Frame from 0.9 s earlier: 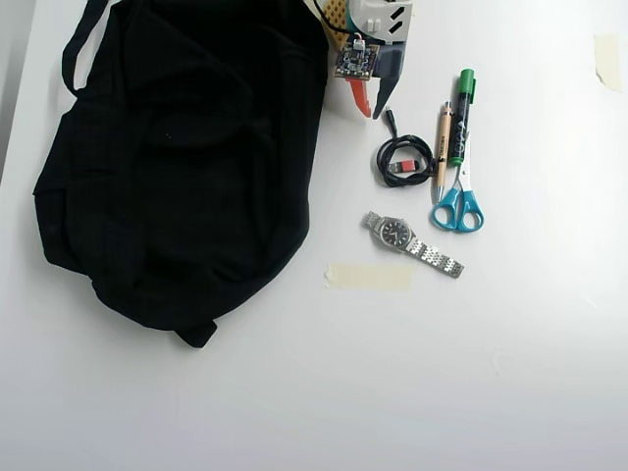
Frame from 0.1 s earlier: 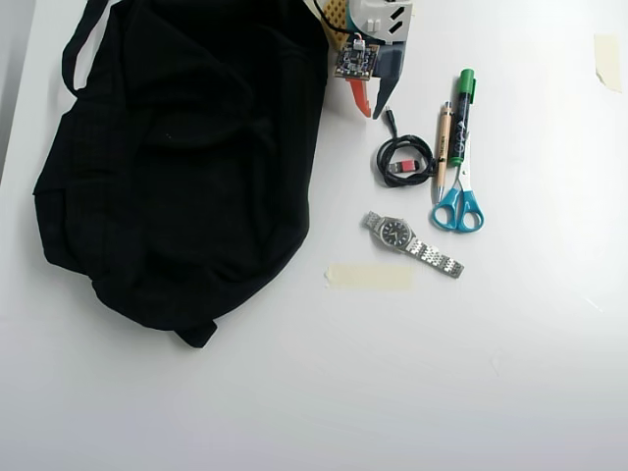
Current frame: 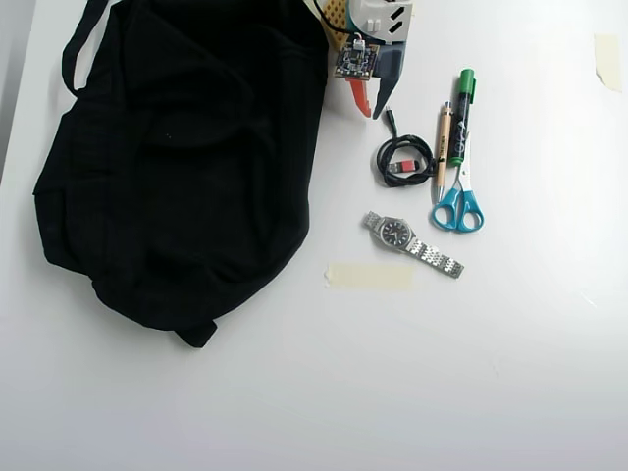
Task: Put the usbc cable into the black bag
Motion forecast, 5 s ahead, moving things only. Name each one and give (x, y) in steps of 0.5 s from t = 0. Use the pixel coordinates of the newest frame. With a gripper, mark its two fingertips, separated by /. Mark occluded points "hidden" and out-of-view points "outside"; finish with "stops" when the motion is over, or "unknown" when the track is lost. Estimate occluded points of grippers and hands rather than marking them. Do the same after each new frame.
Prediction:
coiled black USB-C cable: (404, 158) (404, 158) (404, 158) (404, 158) (404, 158) (404, 158) (404, 158) (404, 158) (396, 158) (383, 158) (370, 158)
small red USB flash drive: (404, 167) (404, 167) (404, 167) (404, 167) (404, 167) (404, 167) (404, 167) (404, 167) (397, 167) (384, 166) (372, 166)
orange and gray gripper: (369, 117)/(375, 119) (371, 118)/(377, 120) (422, 116)/(430, 115) (407, 121)/(432, 130) (392, 127)/(434, 144) (377, 132)/(436, 159) (375, 135)/(434, 158) (373, 137)/(432, 157) (364, 139)/(422, 158) (350, 141)/(407, 161) (336, 143)/(392, 163)

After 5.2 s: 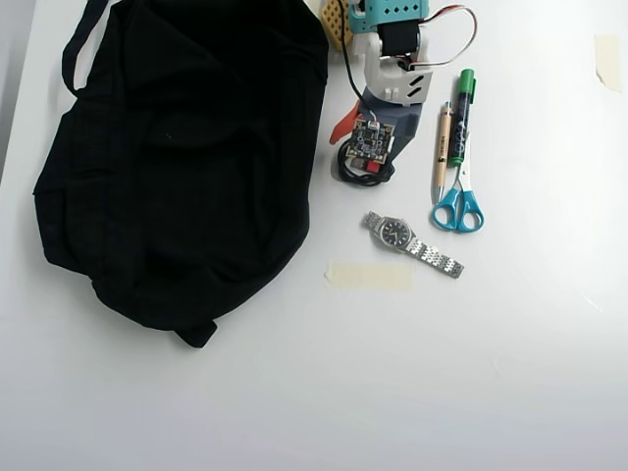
coiled black USB-C cable: (365, 158) (365, 158) (367, 156) (369, 155) (369, 155) (371, 140) (373, 121) (376, 102) (298, 131) (221, 159) (205, 165)
small red USB flash drive: (367, 166) (367, 166) (368, 164) (368, 164) (368, 164) (374, 165) (381, 167) (389, 169) stops
orange and gray gripper: (331, 143)/(387, 164) (327, 142)/(385, 164) (319, 134)/(375, 158) (315, 136)/(371, 158) (356, 153)/(373, 159) (359, 141)/(368, 143) (351, 120)/(361, 123) (342, 100)/(353, 103) (294, 105)/(304, 109) (246, 109)/(254, 115) (286, 113)/(293, 117)

